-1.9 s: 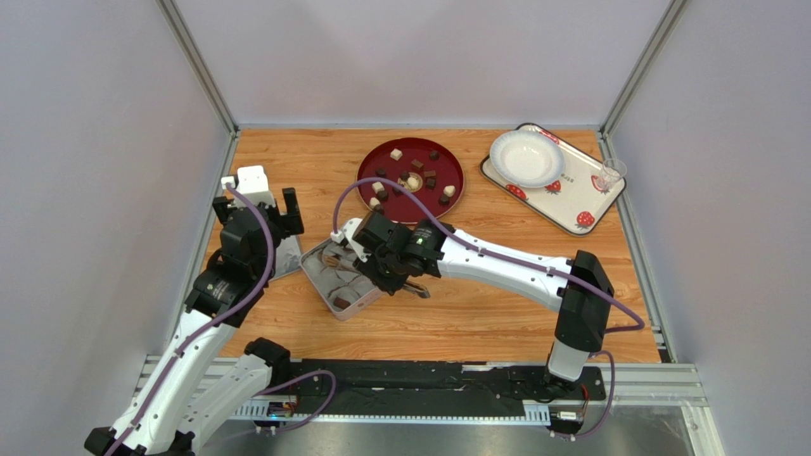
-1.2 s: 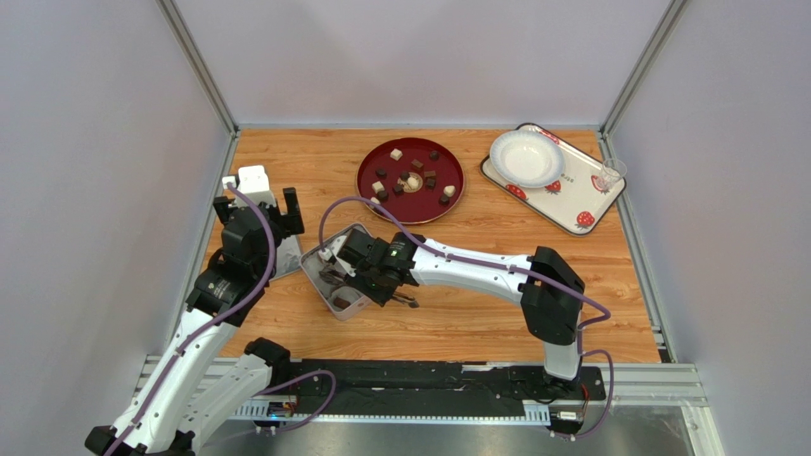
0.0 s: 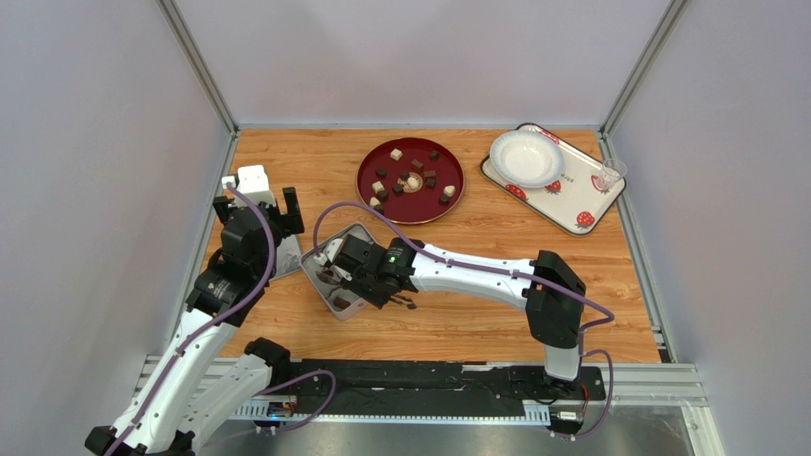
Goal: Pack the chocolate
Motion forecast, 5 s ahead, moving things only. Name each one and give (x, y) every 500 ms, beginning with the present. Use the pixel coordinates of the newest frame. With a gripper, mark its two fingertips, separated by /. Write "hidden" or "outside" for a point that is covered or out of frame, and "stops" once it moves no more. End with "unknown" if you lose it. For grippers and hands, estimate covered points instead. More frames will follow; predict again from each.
metal tongs: (367, 290) (367, 291) (366, 289) (387, 254) (431, 210) (450, 196) (449, 200) (449, 202) (449, 204) (450, 207) (420, 223)
square dark chocolate: (431, 182) (431, 182) (431, 182) (431, 182) (431, 182) (431, 182) hidden hidden hidden (428, 184) (386, 198)
robot's left gripper: (247, 207)/(290, 202) (247, 207)/(290, 201) (247, 207)/(290, 201) (244, 208)/(287, 201) (232, 216)/(275, 206) stops
robot's right gripper: (374, 299)/(377, 293) (373, 304)/(379, 293) (372, 301)/(377, 291) (382, 268)/(388, 260) (443, 213)/(451, 209) (447, 213)/(460, 209) (442, 216)/(456, 212) (445, 215)/(457, 211) (447, 215)/(455, 212) (451, 221)/(458, 218) (419, 239)/(426, 234)

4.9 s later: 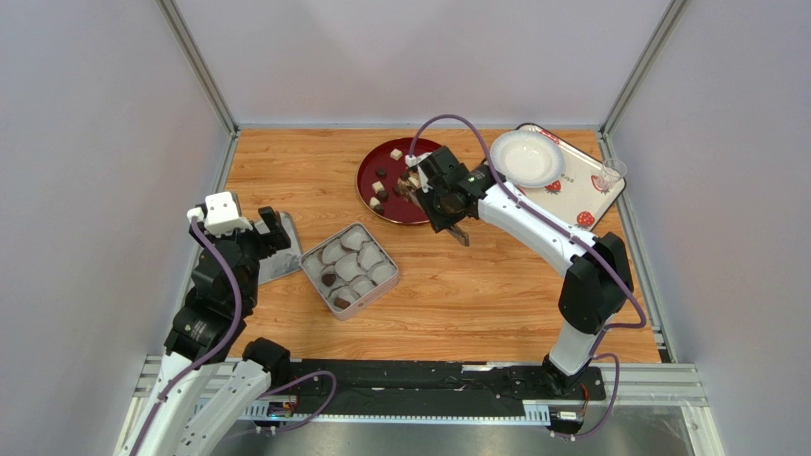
metal tongs: (433, 214) (376, 253) (356, 266) (354, 270) (354, 271) (354, 272) (354, 264) (406, 203) (451, 186) (449, 187) (447, 194)
square dark chocolate: (403, 186) (333, 236) (313, 256) (309, 262) (310, 265) (313, 271) stops
robot's right gripper: (434, 228)/(441, 223) (382, 264)/(387, 257) (363, 276)/(368, 269) (361, 281)/(365, 274) (358, 284)/(364, 274) (357, 284)/(364, 273) (359, 275)/(364, 267) (404, 215)/(411, 210) (453, 201)/(462, 198) (445, 203)/(459, 199) (441, 208)/(456, 205)

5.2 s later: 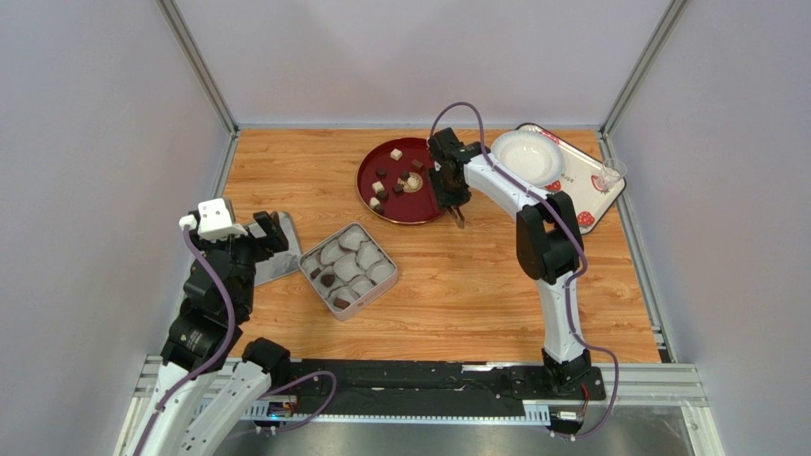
metal tongs: (446, 198) (450, 197) (440, 204) (397, 231) (370, 255) (365, 263) (365, 263) (364, 252) (396, 220) (433, 197) (446, 187)
rectangular brown chocolate: hidden (433, 175) (418, 178) (362, 207) (330, 239) (325, 251) (327, 254) stops
robot's right gripper: (444, 209)/(453, 207) (449, 208)/(457, 206) (439, 213)/(447, 211) (400, 244)/(406, 238) (371, 272)/(376, 265) (373, 276)/(379, 269) (373, 276)/(380, 266) (370, 269)/(378, 258) (388, 232)/(394, 225) (445, 203)/(452, 200) (445, 203)/(455, 199)

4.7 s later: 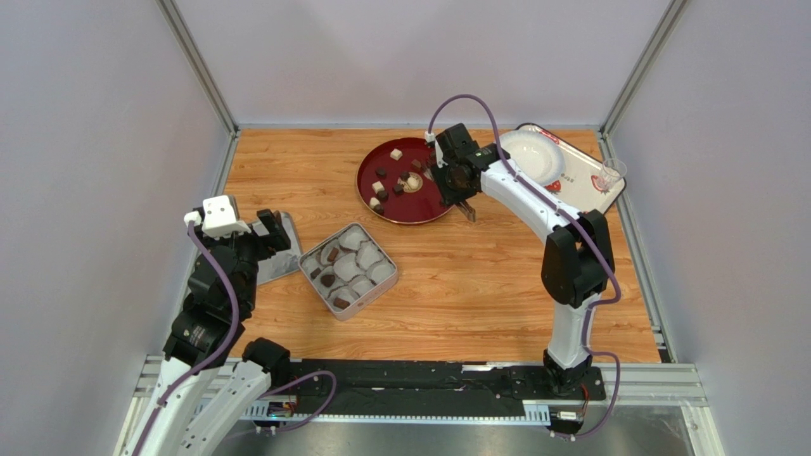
metal tongs: (447, 193) (445, 182) (441, 182) (443, 184) (446, 186) (417, 228) (392, 267) (384, 281) (385, 282) (399, 256) (430, 225)
small brown chocolate: (417, 163) (417, 163) (417, 163) (418, 162) (418, 155) (380, 199) (349, 244) (341, 260) stops
robot's right gripper: (447, 203)/(455, 200) (443, 194)/(454, 189) (438, 194)/(448, 189) (445, 201)/(449, 199) (451, 194)/(457, 192) (417, 235)/(422, 231) (396, 284)/(400, 279) (389, 294)/(395, 287) (389, 297)/(396, 288) (389, 277)/(398, 267) (433, 231)/(441, 226)

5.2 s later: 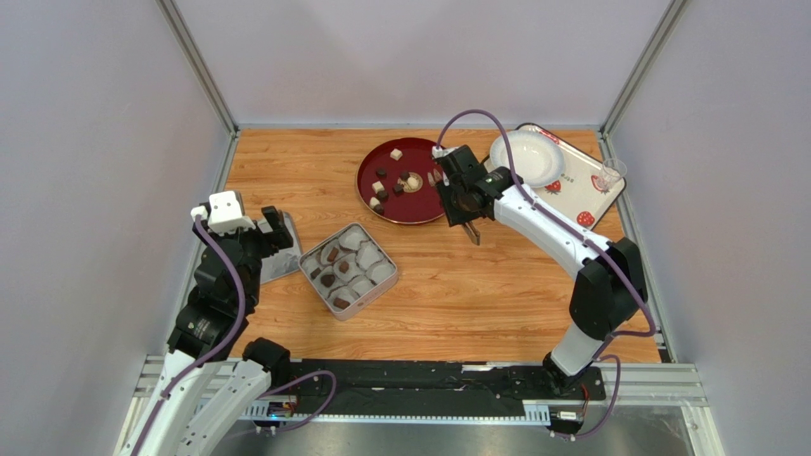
metal tongs: (455, 208) (464, 208) (464, 208) (463, 211) (461, 204) (460, 205) (458, 205) (456, 205) (446, 210) (426, 240) (405, 285)
white chocolate cube: hidden (449, 191) hidden hidden hidden hidden hidden hidden (424, 187) (391, 216) (359, 266)
robot's right gripper: (451, 220)/(460, 217) (460, 223)/(471, 221) (459, 219)/(471, 217) (459, 224)/(470, 222) (456, 218)/(468, 216) (454, 218)/(467, 216) (451, 221)/(464, 218) (455, 218)/(460, 216) (447, 214)/(453, 212) (426, 253)/(432, 249) (411, 297)/(416, 291)

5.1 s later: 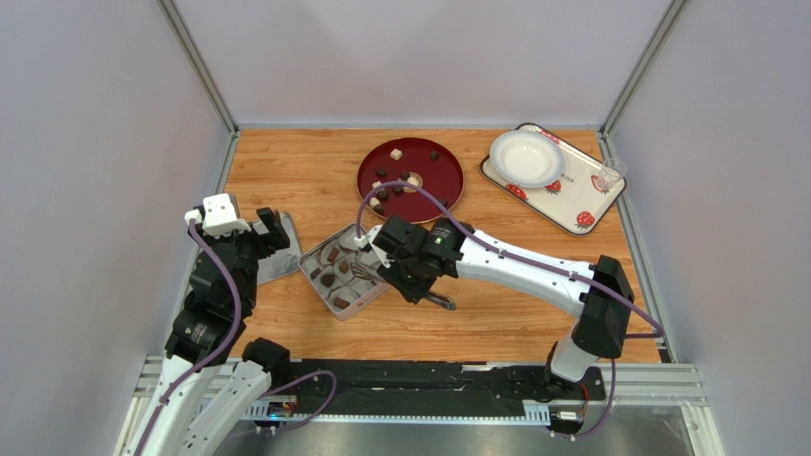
metal tongs: (403, 289) (399, 294) (399, 294) (397, 287) (413, 247) (425, 215) (427, 200) (423, 202) (423, 205) (425, 208) (428, 212)
white chocolate cube: (357, 271) (356, 279) (359, 282) (366, 286) stops
robot's left gripper: (234, 220)/(276, 210) (233, 220)/(276, 210) (233, 220)/(275, 210) (233, 220)/(275, 210) (233, 219)/(276, 209) (221, 179)/(267, 167) (202, 157)/(249, 141) (196, 164)/(243, 147) stops
robot's right gripper: (409, 298)/(413, 292) (406, 304)/(410, 298) (405, 306)/(411, 296) (404, 305)/(410, 296) (410, 258)/(416, 253) (436, 224)/(443, 221) (425, 212)/(433, 208) (418, 213)/(429, 208) (421, 218)/(429, 214) (429, 222)/(434, 219) (423, 226)/(428, 223)

